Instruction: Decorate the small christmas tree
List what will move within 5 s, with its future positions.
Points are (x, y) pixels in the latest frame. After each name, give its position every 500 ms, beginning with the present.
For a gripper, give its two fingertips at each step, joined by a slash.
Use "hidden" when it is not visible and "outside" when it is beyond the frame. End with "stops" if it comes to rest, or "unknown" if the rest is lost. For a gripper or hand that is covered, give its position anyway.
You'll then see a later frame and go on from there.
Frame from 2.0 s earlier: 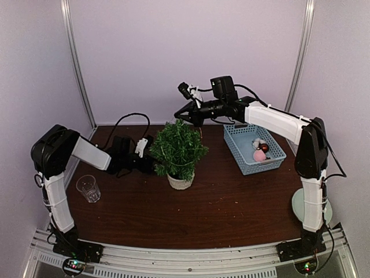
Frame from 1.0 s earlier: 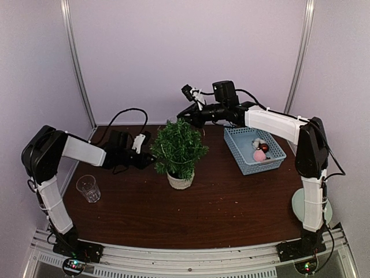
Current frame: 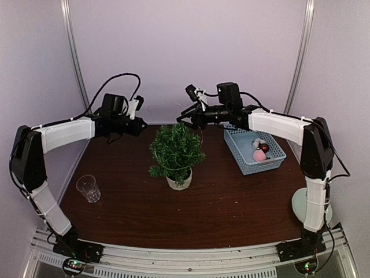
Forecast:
robot's left gripper: (144, 126)/(146, 127) (147, 131)/(149, 131) (148, 127)/(149, 128) (148, 127)/(150, 127) (148, 125)/(150, 126) (149, 125)/(151, 126) (149, 125)/(151, 126) (151, 124)/(152, 125) (151, 124)/(152, 125) (150, 132)/(151, 133) (138, 145)/(140, 146)
robot's right gripper: (178, 120)/(182, 115) (179, 119)/(185, 112) (180, 114)/(187, 106) (184, 110)/(190, 103) (191, 112)/(196, 106) (189, 121)/(193, 115) (190, 115)/(195, 108) (183, 110)/(188, 102) (184, 116)/(187, 113) (198, 118)/(198, 118) (194, 131)/(196, 130)

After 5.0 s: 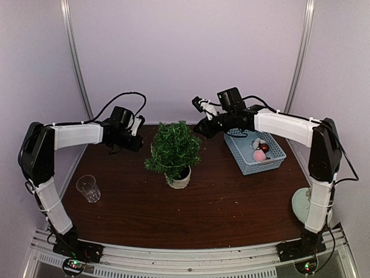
thin wire string lights: (175, 147) (173, 149) (172, 151) (171, 153) (171, 153) (172, 153) stops
robot's left gripper: (139, 145)/(141, 145) (126, 157)/(128, 157) (123, 164)/(125, 165) (131, 175)/(133, 176) (134, 173)/(136, 175) (140, 176)/(141, 178) (162, 180)/(164, 182) (160, 172)/(162, 174) (163, 175)/(164, 177) (169, 177)/(170, 179) (163, 169)/(165, 171)
robot's right gripper: (195, 130)/(196, 129) (193, 133)/(196, 131) (193, 135)/(196, 133) (193, 135)/(196, 133) (192, 136)/(194, 134) stops

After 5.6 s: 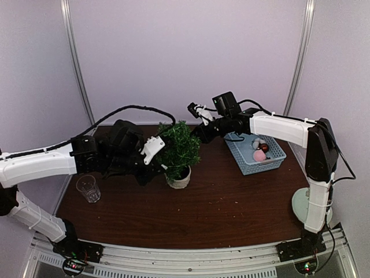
robot's left gripper: (161, 168)/(163, 170) (170, 176)/(171, 178) (163, 176)/(169, 184) (141, 172)/(153, 187) (121, 154)/(139, 161) (123, 152)/(141, 156) (124, 152)/(142, 156) (125, 152)/(142, 155) (126, 152)/(144, 156) (128, 151)/(145, 154) (129, 149)/(146, 152)
robot's right gripper: (190, 137)/(192, 135) (190, 137)/(192, 135) (190, 137)/(192, 135) (191, 136)/(196, 132) (208, 110)/(218, 106) (255, 135)/(265, 134) (259, 152)/(268, 152) (259, 149)/(269, 148) (257, 147)/(267, 145) (255, 140)/(266, 137) (255, 148)/(266, 147)

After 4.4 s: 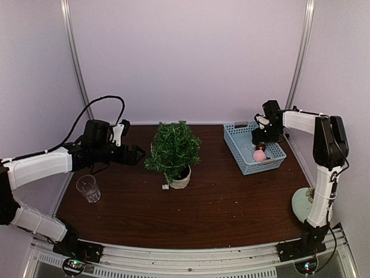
shiny red bauble: (260, 147) (260, 147) hidden (258, 144) (244, 126) (221, 127) (198, 137) (184, 144) (179, 147) (178, 145) (176, 144)
robot's left gripper: (127, 150)/(145, 154) (128, 150)/(146, 153) (129, 149)/(146, 152) (128, 149)/(146, 152) (124, 140)/(141, 145) (128, 137)/(143, 145) (135, 139)/(149, 149) (149, 149)/(155, 159) (157, 152)/(160, 162) (157, 150)/(162, 163) (159, 149)/(162, 159)
robot's right gripper: (254, 142)/(266, 140) (256, 146)/(267, 144) (255, 150)/(265, 148) (256, 146)/(263, 145) (246, 122)/(252, 121) (223, 128)/(227, 123) (195, 142)/(197, 134) (183, 155)/(186, 146) (179, 154)/(182, 145) (179, 154)/(182, 144) (176, 153)/(179, 143)

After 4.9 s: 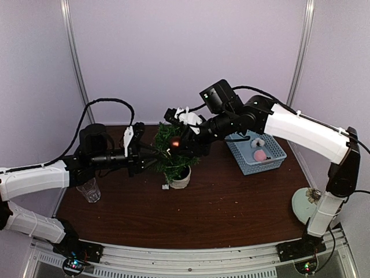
shiny red bauble: (176, 144) (174, 144) (173, 143) (174, 141) (177, 141) (181, 141) (184, 139) (187, 141) (191, 147) (190, 147) (189, 149)
robot's left gripper: (159, 151)/(162, 158) (158, 149)/(162, 161) (161, 156)/(162, 161) (161, 158)/(161, 158) (162, 153)/(162, 153) (162, 154)/(162, 154) (166, 151)/(166, 152) (168, 155)/(169, 155) stops
robot's right gripper: (176, 152)/(180, 142) (174, 155)/(177, 145) (174, 152)/(178, 142) (176, 149)/(180, 139) (178, 148)/(182, 138) (180, 151)/(185, 140) (185, 147)/(191, 137) (188, 148)/(195, 138) (190, 154)/(197, 144) (189, 155)/(197, 145) (190, 156)/(198, 147)

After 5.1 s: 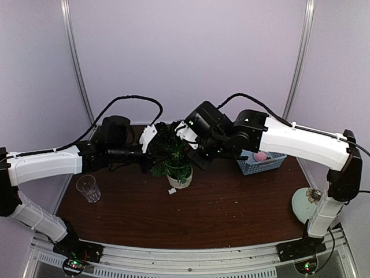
shiny red bauble: (188, 150) (188, 150) (188, 149) (188, 152) (189, 152) (188, 157) (180, 172) (180, 173) stops
robot's left gripper: (170, 156)/(170, 156) (171, 157)/(171, 157) (172, 155)/(172, 155) (172, 155)/(172, 155) (172, 154)/(172, 154) (172, 153)/(173, 154) (170, 151)/(173, 156) (160, 143)/(169, 155) (147, 137)/(160, 149) (147, 141)/(160, 151) (136, 140)/(150, 147)
robot's right gripper: (190, 157)/(197, 148) (189, 157)/(197, 148) (189, 155)/(196, 146) (189, 158)/(197, 149) (189, 159)/(196, 150) (190, 165)/(202, 151) (192, 171)/(208, 151) (198, 165)/(214, 147) (242, 130)/(256, 126) (255, 152)/(267, 149) (255, 158)/(264, 155)

